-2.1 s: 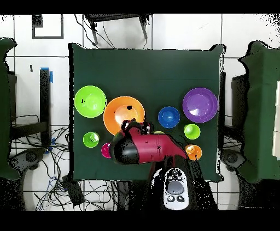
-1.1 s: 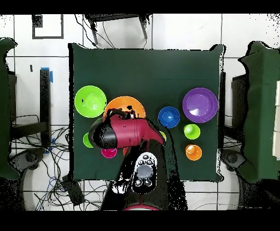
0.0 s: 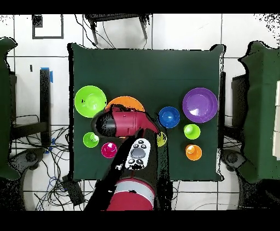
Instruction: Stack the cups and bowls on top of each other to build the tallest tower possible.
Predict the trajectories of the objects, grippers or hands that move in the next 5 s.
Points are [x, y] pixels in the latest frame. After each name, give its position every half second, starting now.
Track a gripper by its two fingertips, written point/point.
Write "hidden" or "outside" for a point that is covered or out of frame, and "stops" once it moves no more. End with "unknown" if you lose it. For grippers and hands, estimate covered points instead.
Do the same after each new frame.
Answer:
large orange bowl: [124, 116] [124, 116] [124, 116] [125, 116] [125, 116] [125, 116] [126, 116] [127, 116] [142, 111] [144, 110] [140, 114]
robot gripper: [122, 110]/[129, 112] [120, 108]/[127, 110] [119, 106]/[125, 108] [115, 107]/[121, 109] [111, 106]/[118, 108] [117, 101]/[123, 105] [120, 101]/[125, 104] [123, 102]/[126, 103] [125, 101]/[127, 102] [126, 101]/[128, 102] [123, 104]/[125, 105]

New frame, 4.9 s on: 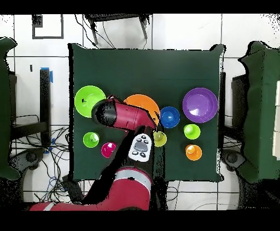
large orange bowl: [141, 112] [129, 123] [115, 130] [94, 125] [90, 120] [100, 109] [105, 100] [109, 98] [112, 98] [110, 97] [105, 97]
lime green bowl: [90, 102] [90, 102] [89, 100] [83, 95] [82, 90] [81, 83] stops
lime green cup: [91, 139] [91, 139] [89, 141] [81, 146] [80, 149] [85, 149] [88, 150] stops
magenta cup: [109, 150] [109, 151] [107, 152] [102, 151] stops
robot gripper: [124, 103]/[126, 104] [113, 114]/[115, 115] [100, 124]/[101, 125] [79, 130]/[81, 130] [76, 125]/[78, 125] [85, 109]/[87, 109] [95, 95]/[97, 95] [99, 91]/[101, 92] [105, 91]/[107, 92] [97, 87]/[98, 88] [94, 87]/[95, 88]

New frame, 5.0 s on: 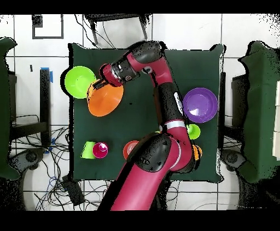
large orange bowl: [105, 97] [105, 96] [107, 93] [111, 90] [113, 87] [113, 83] [104, 75] [90, 64] [79, 55] [76, 52] [77, 51]
robot gripper: [94, 87]/[95, 88] [96, 86]/[98, 88] [100, 85]/[101, 86] [105, 83]/[107, 84] [110, 81]/[111, 82] [113, 76]/[115, 78] [109, 69]/[110, 70] [98, 61]/[99, 63] [88, 57]/[89, 58] stops

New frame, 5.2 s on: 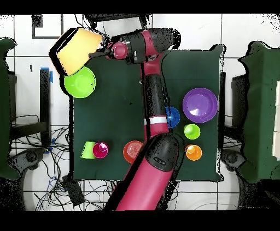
large orange bowl: [77, 51] [82, 54] [92, 65] [105, 78] [106, 82] [105, 82] [102, 77] [99, 70] [98, 62] [99, 61] [105, 67]
robot gripper: [89, 55]/[90, 56] [93, 59]/[94, 60] [100, 65]/[102, 67] [111, 71]/[112, 73] [113, 75]/[114, 76] [113, 75]/[114, 77] [112, 73]/[114, 75] [111, 70]/[112, 72] [110, 68]/[112, 70] [109, 68]/[111, 71] [108, 68]/[111, 73]

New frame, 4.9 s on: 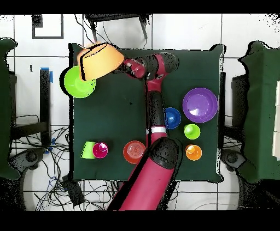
large orange bowl: [100, 61] [125, 88] stops
robot gripper: [108, 68]/[111, 72] [107, 69]/[111, 75] [107, 69]/[111, 75] [104, 73]/[106, 78] [105, 68]/[104, 73] [104, 60]/[101, 64] [104, 53]/[100, 56] [110, 45]/[105, 47] [119, 42]/[114, 45] [124, 48]/[119, 52] [129, 59]/[123, 63]

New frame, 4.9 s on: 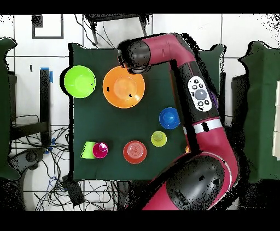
large orange bowl: [124, 87] [124, 86] [127, 78] [128, 74] [127, 70] [125, 68] [124, 71] [120, 78] [118, 83] [115, 82] [108, 77]
robot gripper: [127, 56]/[122, 60] [135, 69]/[130, 73] [140, 75]/[135, 79] [141, 77]/[136, 81] [140, 75]/[134, 79] [137, 76]/[132, 79] [136, 78]/[130, 80] [135, 79]/[132, 80] [133, 80]/[132, 81] [130, 80]/[129, 80] [123, 79]/[122, 80]

